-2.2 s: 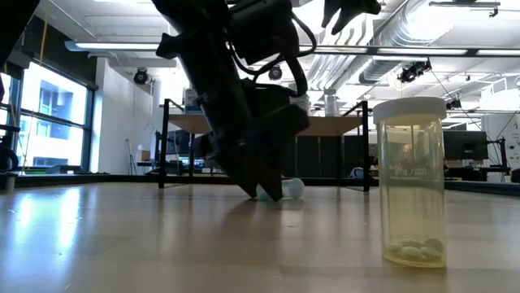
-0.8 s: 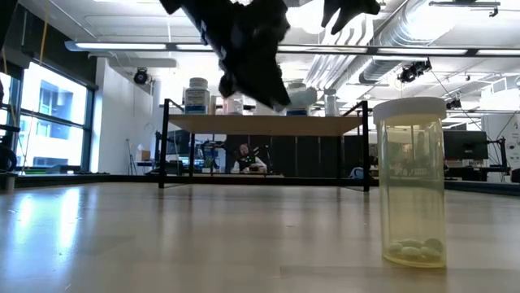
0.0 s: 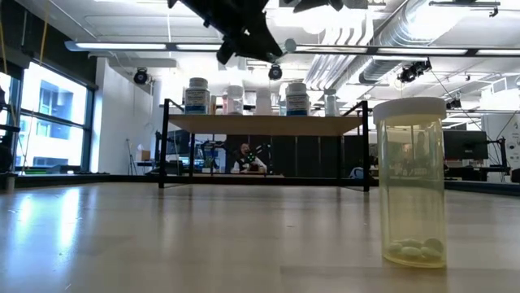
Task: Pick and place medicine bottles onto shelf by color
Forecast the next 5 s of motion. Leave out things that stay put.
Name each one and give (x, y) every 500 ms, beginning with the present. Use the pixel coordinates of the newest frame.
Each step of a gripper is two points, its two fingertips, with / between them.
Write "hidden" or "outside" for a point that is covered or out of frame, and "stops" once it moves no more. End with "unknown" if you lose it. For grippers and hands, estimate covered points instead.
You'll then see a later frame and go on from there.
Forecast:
small blue pill bottle: (282, 50) (276, 40) (266, 33) (264, 35) (263, 35) (263, 33) (263, 32) (263, 32) (263, 34) (263, 40) (263, 46)
robot's left gripper: (275, 62)/(279, 58) (272, 49)/(277, 46) (263, 42)/(268, 40) (259, 43)/(264, 42) (256, 42)/(261, 42) (257, 40)/(262, 39) (257, 39)/(262, 38) (257, 39)/(262, 38) (257, 39)/(262, 38) (253, 45)/(263, 43) (240, 44)/(254, 42)
robot's right gripper: (286, 5)/(293, 14) outside/(286, 5) outside (261, 13)/(264, 23) (261, 23)/(265, 34) (261, 21)/(265, 33) (259, 19)/(263, 33) (258, 21)/(261, 30) (259, 23)/(261, 31) (261, 29)/(263, 35) (264, 36)/(267, 41)

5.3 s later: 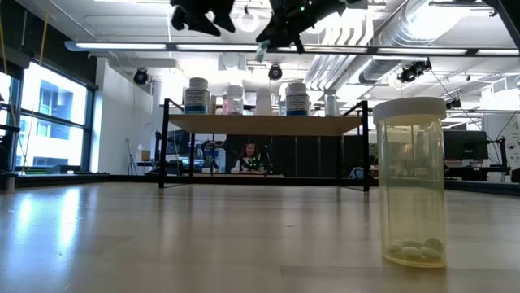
small blue pill bottle: (262, 50) (253, 79) (250, 99) (251, 104) (249, 107) stops
robot's left gripper: (219, 33)/(233, 30) (200, 20)/(214, 16) (200, 21)/(213, 17) (200, 21)/(213, 17) (199, 22)/(213, 18) (199, 23)/(212, 20) (199, 23)/(212, 20) (199, 23)/(212, 20) (199, 23)/(212, 20) (196, 31)/(209, 28) (187, 45)/(199, 41)
robot's right gripper: (257, 40)/(260, 45) (242, 69)/(246, 73) (244, 94)/(247, 96) (241, 98)/(245, 100) (235, 98)/(239, 100) (235, 105)/(240, 107) (238, 108)/(242, 110) (237, 108)/(245, 111) (236, 98)/(244, 101) (243, 82)/(250, 86) (244, 68)/(250, 74)

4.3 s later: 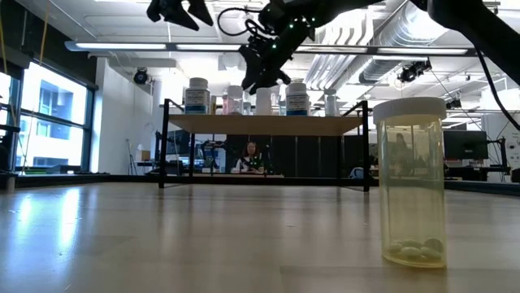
robot's left gripper: (197, 27)/(210, 24) (195, 37)/(207, 33) (180, 44)/(192, 40) (178, 56)/(187, 45) (203, 20)/outside (190, 3)/outside outside outside stops
robot's right gripper: (240, 89)/(248, 93) (245, 73)/(252, 78) (246, 40)/(251, 48) outside/(271, 10) outside outside outside (336, 11)/(339, 23) (367, 8)/(363, 34) (386, 1)/(374, 34) outside/(375, 36)

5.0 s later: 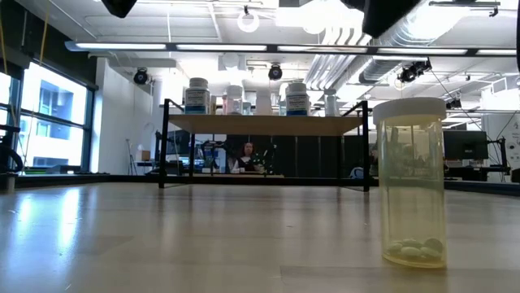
yellow pill bottle with white cap: (411, 182) (411, 182) (411, 182) (409, 182) (359, 139) (299, 84) (262, 54) (264, 48) (272, 43) (273, 39) (280, 41)
robot's left gripper: outside outside outside outside outside outside (181, 30)/(184, 17) (182, 45)/(188, 35) (178, 53)/(186, 46) stops
robot's right gripper: outside/(375, 36) (434, 44)/(381, 77) (437, 119)/(379, 135) (426, 143)/(391, 150) (384, 106)/(366, 120) (288, 38)/(288, 54) (261, 37)/(264, 47) (259, 32)/(261, 37) (272, 40)/(275, 43) (277, 30)/(279, 32) (271, 38)/(273, 41)

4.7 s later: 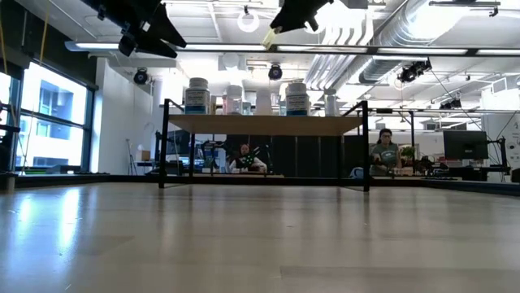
yellow pill bottle with white cap: (271, 37) (285, 43) (299, 50) (311, 59) (313, 78) (315, 97) (317, 107) (319, 111) stops
robot's right gripper: (272, 27)/(275, 30) (274, 44)/(277, 47) (290, 49)/(293, 51) (306, 50)/(309, 52) (311, 65)/(315, 66) (313, 95)/(317, 96) (313, 103)/(317, 104) (314, 109)/(318, 110) (316, 111)/(320, 112) stops

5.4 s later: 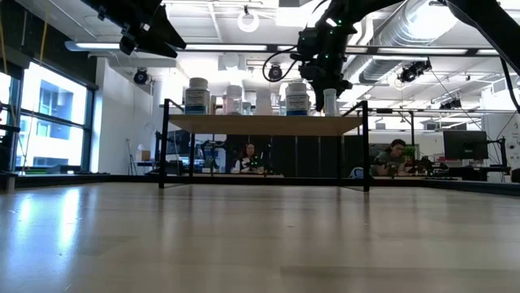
robot's left gripper: (177, 55)/(185, 48) (177, 55)/(185, 48) (177, 55)/(186, 48) (182, 52)/(189, 41) (174, 43)/(177, 27) (151, 48)/(146, 27) (140, 70)/(131, 50) (142, 79)/(134, 62) stops
robot's right gripper: (319, 112)/(324, 113) (317, 111)/(324, 113) (318, 106)/(325, 108) (316, 91)/(323, 94) (311, 51)/(319, 56) outside/(297, 9) outside outside (386, 27)/(387, 39) (402, 67)/(399, 82) (407, 78)/(403, 93)

